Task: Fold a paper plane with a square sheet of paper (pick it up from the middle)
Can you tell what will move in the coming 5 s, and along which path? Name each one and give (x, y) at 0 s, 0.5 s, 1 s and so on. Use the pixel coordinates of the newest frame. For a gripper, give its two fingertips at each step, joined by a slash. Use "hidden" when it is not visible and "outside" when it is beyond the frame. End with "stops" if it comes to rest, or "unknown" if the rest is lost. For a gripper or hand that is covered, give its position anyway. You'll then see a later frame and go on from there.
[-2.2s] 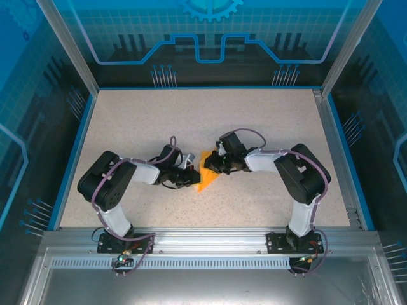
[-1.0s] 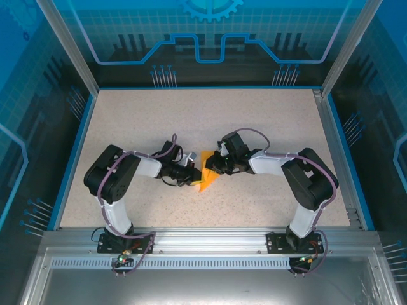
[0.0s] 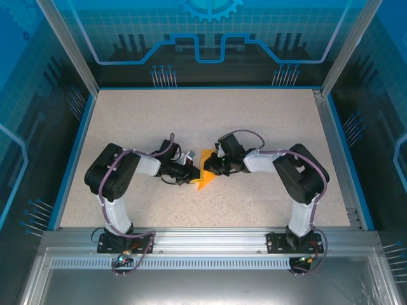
robot's left gripper: (202, 179)/(203, 179) (202, 179)/(203, 179) (202, 180)/(204, 178) (202, 181)/(202, 180) (202, 183)/(203, 183) (201, 184)/(203, 183) (201, 185)/(201, 185) (201, 186)/(201, 186) (197, 189)/(199, 188) (197, 190)/(197, 189) (190, 186)/(191, 185)

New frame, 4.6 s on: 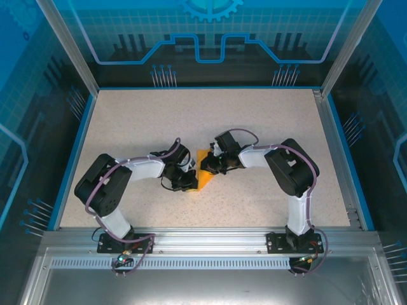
robot's left gripper: (196, 190)/(196, 190) (192, 183)/(194, 182) (204, 179)/(205, 178) (202, 184)/(203, 184) (199, 190)/(200, 189) (192, 189)/(193, 189) (200, 181)/(202, 180) stops
robot's right gripper: (201, 170)/(202, 170) (201, 170)/(202, 171) (201, 170)/(202, 171) (201, 170)/(203, 171) (201, 170)/(202, 171) (201, 170)/(202, 171) (201, 170)/(202, 171) (201, 169)/(203, 170) (203, 163)/(203, 163) (202, 168)/(202, 168) (210, 154)/(211, 155)

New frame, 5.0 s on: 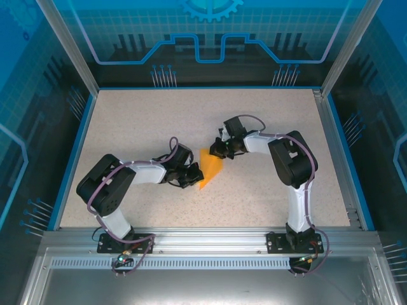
robot's left gripper: (201, 182)/(201, 181) (201, 181)/(202, 181) (201, 181)/(202, 181) (201, 181)/(202, 181) (201, 181)/(202, 181) (201, 181)/(202, 181) (199, 183)/(200, 183) (191, 186)/(193, 185) (203, 177)/(205, 174) (202, 183)/(205, 180) (197, 191)/(201, 189)
robot's right gripper: (211, 154)/(211, 154) (217, 145)/(217, 146) (211, 143)/(212, 144) (211, 157)/(211, 157) (221, 145)/(221, 146) (213, 143)/(214, 143) (208, 166)/(208, 166) stops

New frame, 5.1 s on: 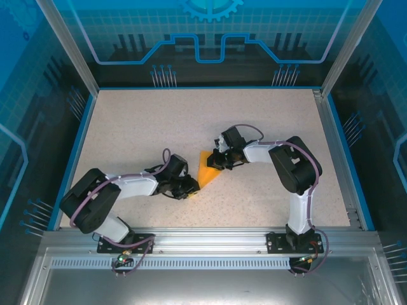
robot's left gripper: (195, 193)/(199, 191) (200, 180)/(202, 179) (203, 178)/(204, 178) (202, 175)/(203, 175) (201, 183)/(202, 183) (202, 184)/(203, 184) (202, 184)/(202, 184) (205, 187)/(206, 187) (199, 187)/(204, 185) (195, 181)/(202, 178) (199, 181)/(205, 179)
robot's right gripper: (208, 166)/(208, 166) (208, 166)/(208, 166) (208, 164)/(209, 165) (208, 162)/(209, 163) (207, 163)/(208, 164) (206, 167)/(207, 167) (213, 160)/(214, 160) (221, 149)/(223, 151) (222, 166)/(229, 169) (220, 172)/(227, 175) (217, 171)/(223, 173)

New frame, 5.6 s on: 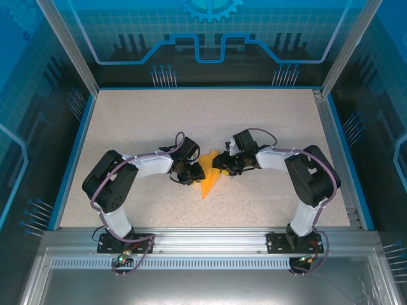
orange folded paper: (209, 172) (209, 172) (209, 173) (208, 172) (225, 154) (225, 172) (212, 177) (207, 179) (208, 178) (211, 177) (212, 176)
robot's left gripper: (198, 182)/(202, 180) (198, 182)/(202, 180) (198, 182)/(202, 180) (198, 182)/(201, 180) (189, 175)/(194, 173) (170, 177)/(176, 173) (165, 179)/(172, 174) (171, 182)/(178, 177) (177, 184)/(185, 178) (180, 182)/(187, 177) (183, 182)/(191, 177)
robot's right gripper: (212, 167)/(219, 171) (208, 169)/(215, 172) (206, 169)/(211, 172) (207, 167)/(208, 168) (224, 152)/(225, 152) (223, 167)/(225, 165) (199, 175)/(211, 172) (211, 173)/(215, 174) (206, 174)/(210, 175) (210, 171)/(214, 174) (218, 159)/(224, 161)

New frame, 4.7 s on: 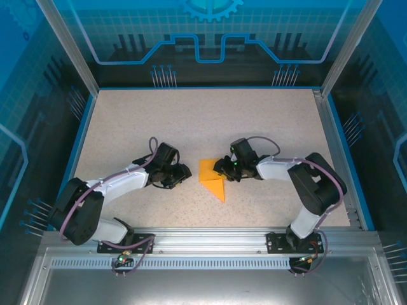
robot's left gripper: (181, 181)/(189, 176) (185, 180)/(193, 175) (189, 180)/(197, 174) (192, 178)/(201, 173) (197, 178)/(205, 173) (199, 179)/(206, 174) (203, 175)/(209, 171) (204, 172)/(210, 167) (206, 169)/(212, 164) (209, 167)/(211, 165) (203, 170)/(203, 169)
robot's right gripper: (215, 170)/(219, 174) (218, 168)/(223, 169) (216, 182)/(219, 183) (221, 183)/(223, 184) (222, 183)/(223, 184) (222, 184)/(223, 184) (222, 184)/(223, 185) (222, 184)/(223, 185) (222, 184)/(223, 184) (222, 184)/(224, 184) (225, 175)/(231, 177)

